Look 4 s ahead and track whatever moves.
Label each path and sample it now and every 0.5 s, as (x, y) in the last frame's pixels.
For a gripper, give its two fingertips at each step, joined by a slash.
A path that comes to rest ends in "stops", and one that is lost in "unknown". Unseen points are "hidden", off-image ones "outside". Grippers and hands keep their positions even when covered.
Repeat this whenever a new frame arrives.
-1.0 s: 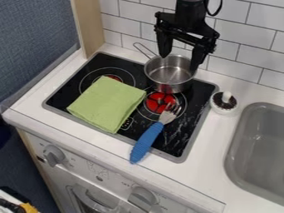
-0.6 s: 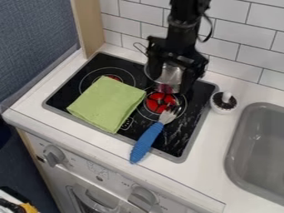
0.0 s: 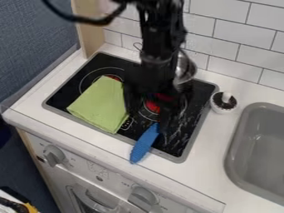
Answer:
fork with blue handle: (153, 133) (153, 133) (150, 125) (143, 105) (122, 71) (88, 65) (82, 71) (81, 72) (80, 70)
black robot gripper: (130, 113)/(163, 131) (131, 133)/(160, 149) (135, 127)/(157, 138) (133, 106)/(151, 114) (114, 72)/(130, 78) (79, 66)/(94, 71) (73, 74)/(87, 79) (72, 75)/(86, 82) (72, 73)/(87, 81)

